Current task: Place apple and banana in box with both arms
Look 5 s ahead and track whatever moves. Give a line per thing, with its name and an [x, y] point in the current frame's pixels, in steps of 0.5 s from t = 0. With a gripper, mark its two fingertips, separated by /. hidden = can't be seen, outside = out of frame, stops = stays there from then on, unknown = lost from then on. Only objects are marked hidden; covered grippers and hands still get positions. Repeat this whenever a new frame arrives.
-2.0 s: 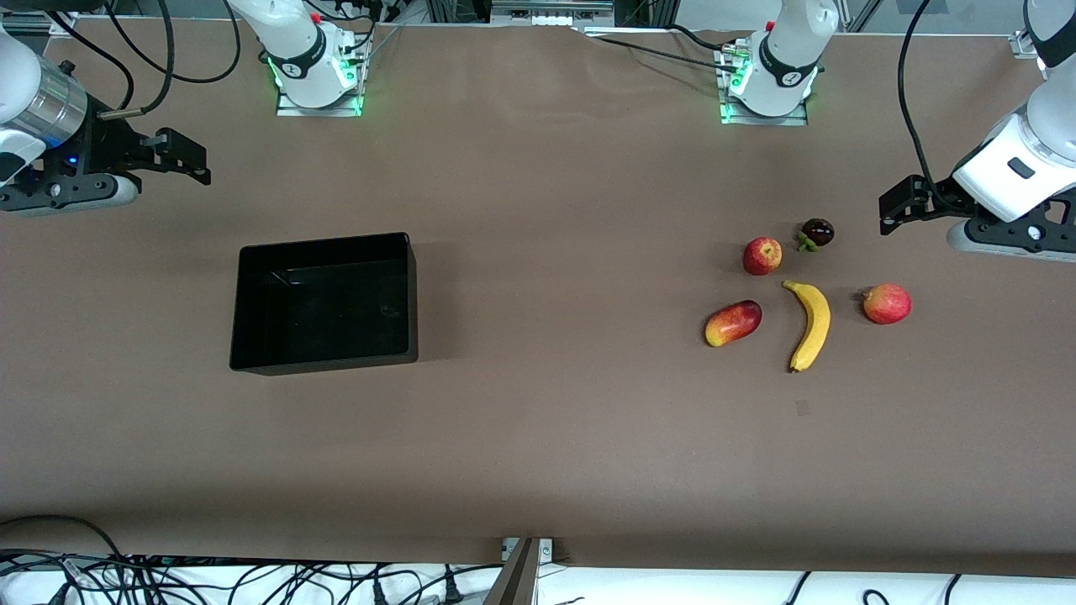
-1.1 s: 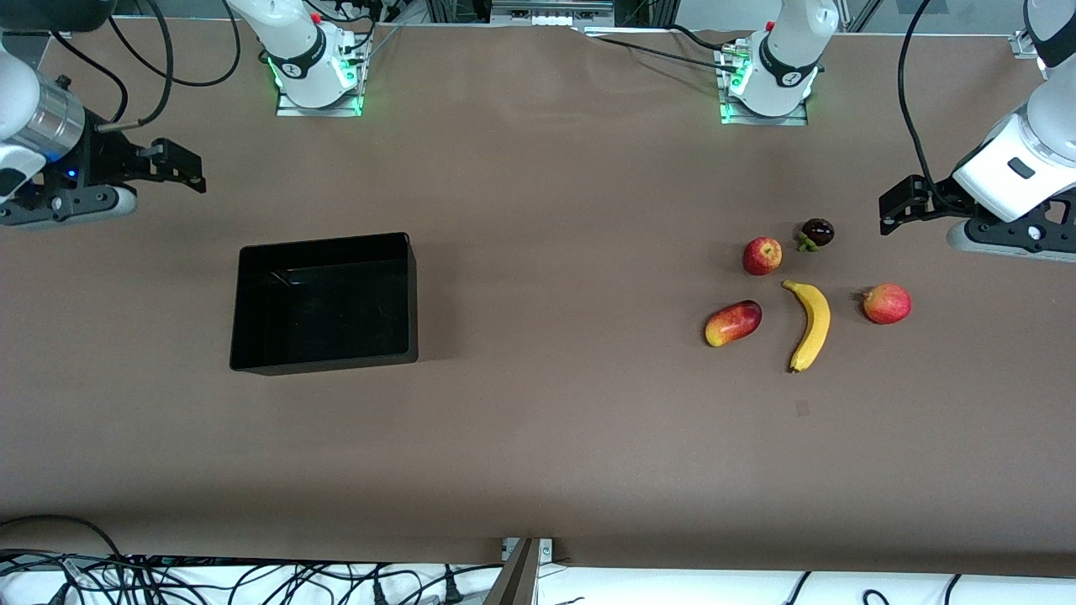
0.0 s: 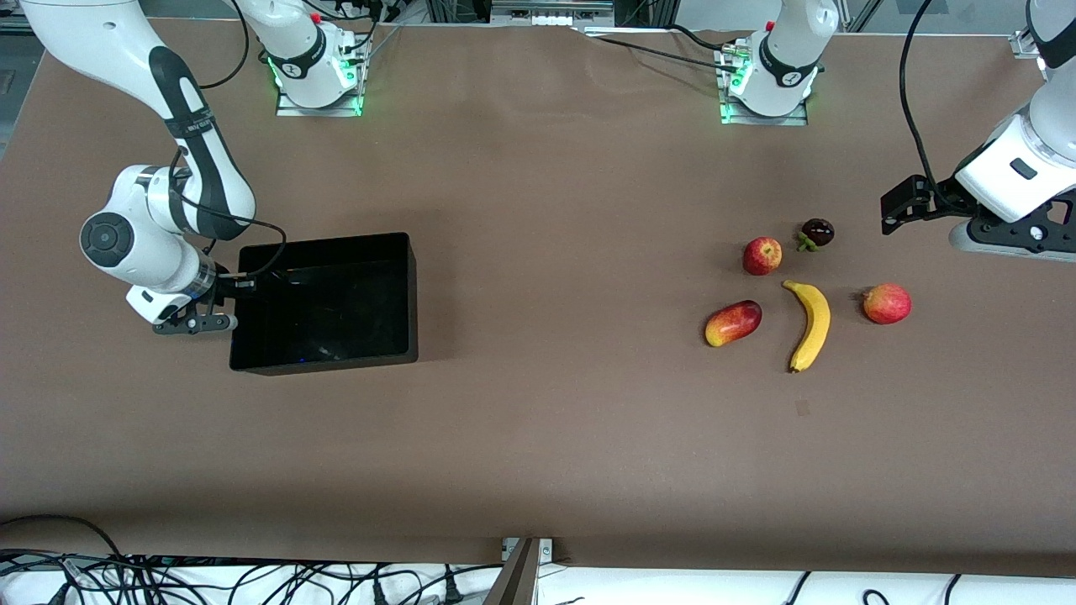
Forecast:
black box: [325, 304] [327, 306] [365, 310] [458, 308] [540, 302] [600, 297] [608, 293] stops
robot's left gripper: [886, 229]/[956, 236] [888, 228]/[958, 235] [888, 226]/[957, 232] [887, 225]/[957, 232] [887, 225]/[957, 231] [893, 224]/[962, 230] [896, 224]/[965, 229] [894, 222]/[963, 228] [833, 238]/[890, 244] [770, 264]/[816, 271] [739, 253]/[782, 257]
robot's right gripper: [223, 301]/[265, 297] [244, 302]/[254, 301] [274, 311]/[275, 311] [407, 305]/[409, 305] [495, 285]/[497, 285] [519, 280]/[520, 280] [525, 278]/[526, 278] [527, 278]/[531, 278] [459, 317]/[499, 316] [283, 277]/[340, 274] [150, 204]/[214, 201]

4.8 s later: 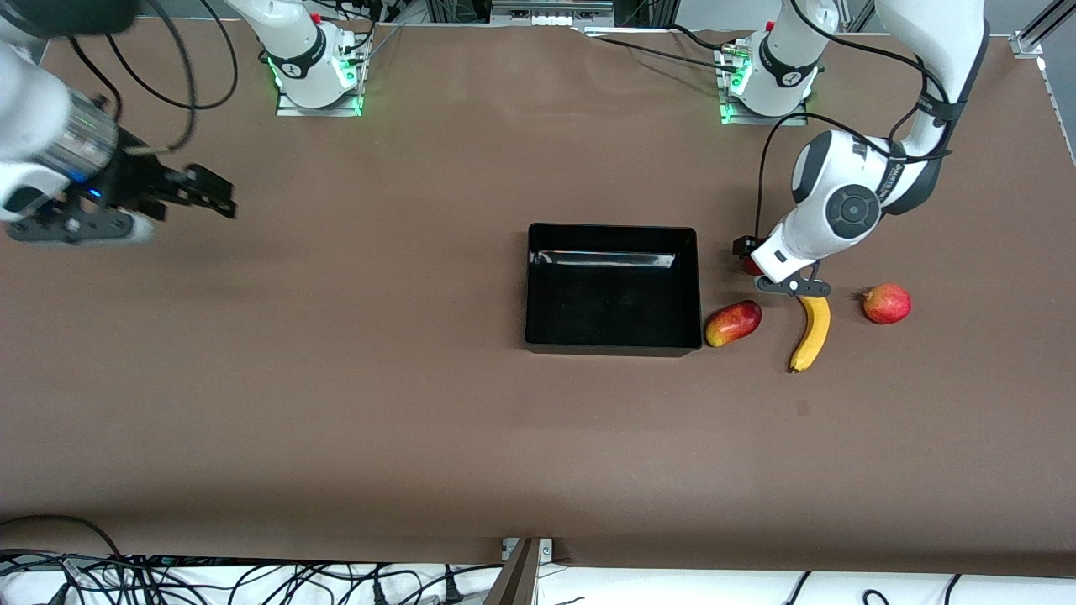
red apple: [762, 255] hidden [731, 250] hidden hidden [646, 269] stops
yellow banana: [812, 324] [812, 324] [812, 324] [812, 324] [812, 324] [812, 324] [812, 324] [808, 323] [764, 309] [721, 295] [678, 283]
robot's left gripper: [742, 255]/[786, 259] [746, 253]/[776, 257] [744, 255]/[778, 259] [648, 251]/[681, 249] [631, 268]/[661, 265] [657, 265]/[705, 258] [801, 295]/[854, 302] [807, 327]/[847, 346] [798, 322]/[819, 333] [810, 309]/[827, 316] [670, 288]/[687, 293]
robot's right gripper: [166, 214]/[229, 212] [159, 206]/[222, 202] [156, 212]/[219, 208] [147, 218]/[213, 215] [146, 228]/[213, 225] [154, 233]/[219, 229] stops

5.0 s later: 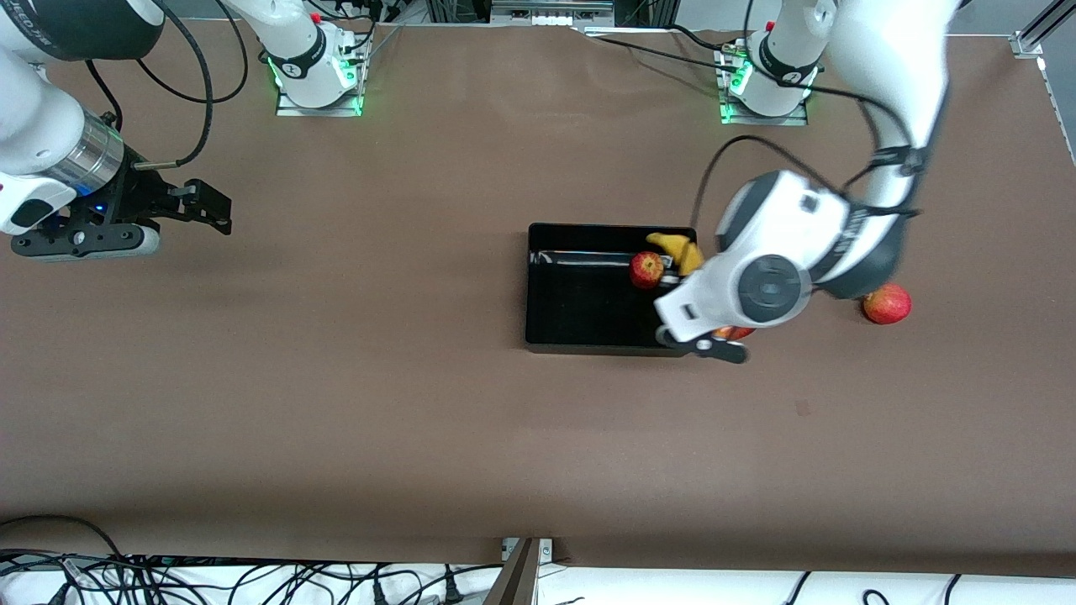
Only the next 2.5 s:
yellow banana: [681, 282] [644, 287] [606, 292] [594, 294] stops
robot's left gripper: [680, 286]/[698, 291] [592, 288]/[608, 291] [590, 291]/[628, 295] [719, 288]/[776, 286] [868, 259]/[936, 262] [896, 220]/[964, 219]

